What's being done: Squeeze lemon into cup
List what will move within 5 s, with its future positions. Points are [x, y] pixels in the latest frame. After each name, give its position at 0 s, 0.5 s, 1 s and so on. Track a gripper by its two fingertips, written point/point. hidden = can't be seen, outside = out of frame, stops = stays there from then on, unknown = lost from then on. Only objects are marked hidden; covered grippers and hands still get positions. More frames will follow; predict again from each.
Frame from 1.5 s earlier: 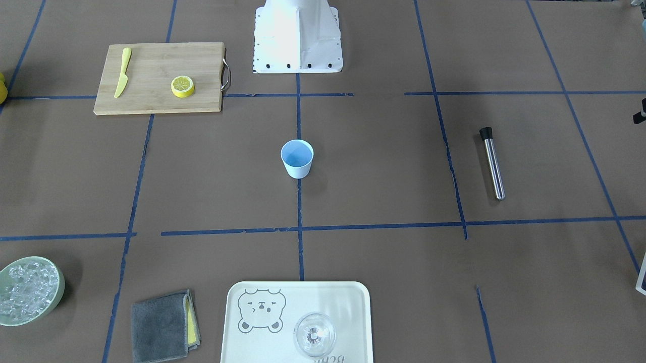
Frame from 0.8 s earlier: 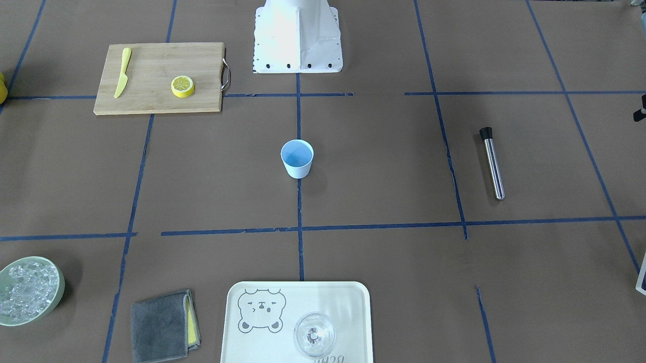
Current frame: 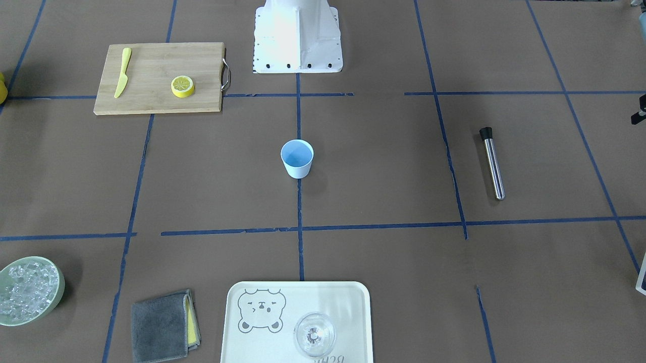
robot's right gripper: outside [58, 135]/[25, 147] [143, 105]/[113, 113] [183, 79]/[152, 83] [196, 73]/[164, 75] [203, 76]/[171, 75] [201, 81]/[169, 80] [197, 89]/[167, 86] [196, 90]/[170, 88] [196, 91]/[175, 89] [191, 94]/[175, 92]

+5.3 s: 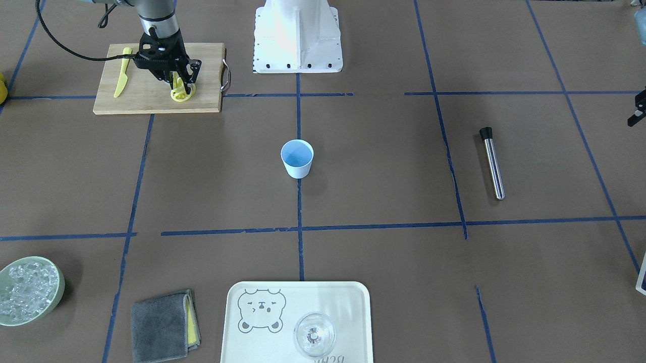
yellow lemon slice: [179, 83] [177, 78] [180, 74] [186, 70] [219, 83] [266, 105] [280, 120] [291, 134] [298, 146] [297, 154] [297, 161]
robot's left gripper: outside/[631, 125] outside/[631, 122] outside/[631, 121] outside/[631, 120] outside/[630, 120] outside/[630, 120] outside/[630, 120] outside/[631, 120] outside/[631, 120] outside/[628, 117] [610, 142]/[574, 129]
robot's right gripper: [188, 94]/[177, 93] [188, 90]/[178, 89] [187, 90]/[178, 89] [192, 85]/[182, 85] [230, 87]/[219, 87] [277, 119]/[265, 117] [309, 147]/[296, 145] [310, 154]/[295, 151] [312, 155]/[292, 150] [312, 155]/[288, 149] [273, 144]/[241, 137]

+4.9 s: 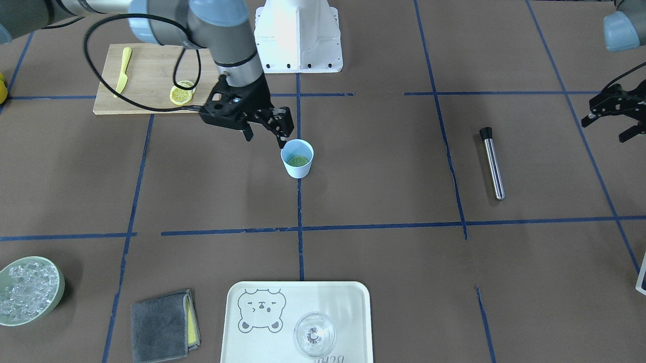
steel muddler with black tip: [493, 163] [493, 163] [493, 163] [493, 163] [492, 163] [455, 152] [409, 138] [359, 119] [306, 96] [297, 104] [297, 117]
robot's left gripper: [620, 140]/[584, 126] [556, 161]/[521, 154] [526, 183]/[493, 178] [511, 183]/[482, 178] [502, 183]/[483, 179] [484, 178]/[474, 175] [429, 159]/[418, 154] [347, 120]/[337, 111] [298, 106]/[288, 95] [281, 111]/[271, 99] [300, 123]/[288, 115]
robot's right gripper: [284, 148]/[255, 142] [201, 136]/[164, 131] [151, 137]/[112, 133] [148, 137]/[108, 133] [148, 137]/[108, 133] [148, 136]/[108, 132] [144, 135]/[105, 131] [131, 134]/[92, 131] [125, 136]/[86, 133] stops

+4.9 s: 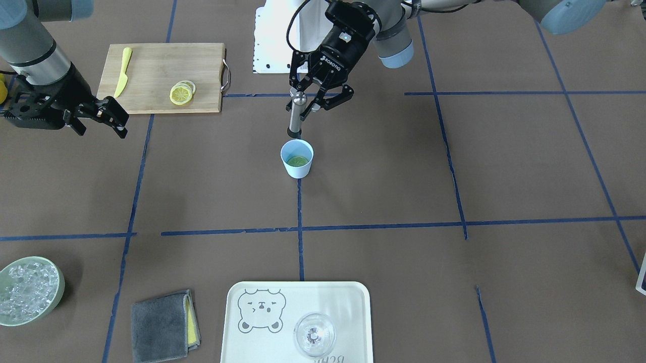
steel muddler with black tip: [297, 115] [298, 128] [298, 135] [296, 138] [294, 141] [318, 143] [349, 145] [385, 149] [436, 159] [487, 169] [513, 173]
robot's left gripper: [298, 121]/[286, 113] [303, 133]/[290, 127] [299, 144]/[287, 139] [299, 150]/[288, 145] [297, 149]/[285, 144] [286, 121]/[273, 114] [309, 123]/[295, 117] [398, 163]/[383, 159] [452, 204]/[438, 200] [513, 200]/[499, 199] [526, 188]/[514, 189]
robot's right gripper: [124, 135]/[86, 133] [125, 134]/[87, 132] [126, 134]/[88, 131] [127, 135]/[89, 132] [127, 135]/[89, 132] [127, 136]/[89, 133] [124, 138]/[86, 135] [119, 142]/[81, 138] [115, 144]/[77, 141] stops

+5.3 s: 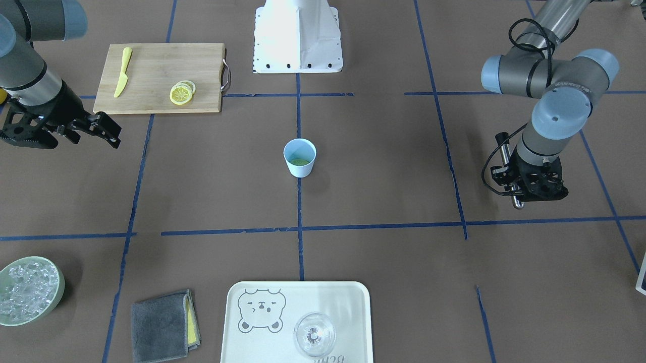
steel muddler with black tip: [510, 170] [514, 166] stops
robot's left gripper: [519, 188]/[507, 189] [523, 183]/[512, 184] [527, 177]/[516, 178] [527, 176]/[517, 177] [527, 176]/[516, 177] [531, 175]/[511, 177] [564, 166]/[526, 167] [632, 149]/[587, 144] outside outside outside
robot's right gripper: [117, 145]/[80, 141] [117, 144]/[79, 140] [118, 143]/[80, 139] [118, 142]/[81, 139] [118, 143]/[80, 139] [117, 143]/[80, 139] [115, 144]/[78, 140] [110, 145]/[72, 141] [54, 157]/[13, 158] outside outside

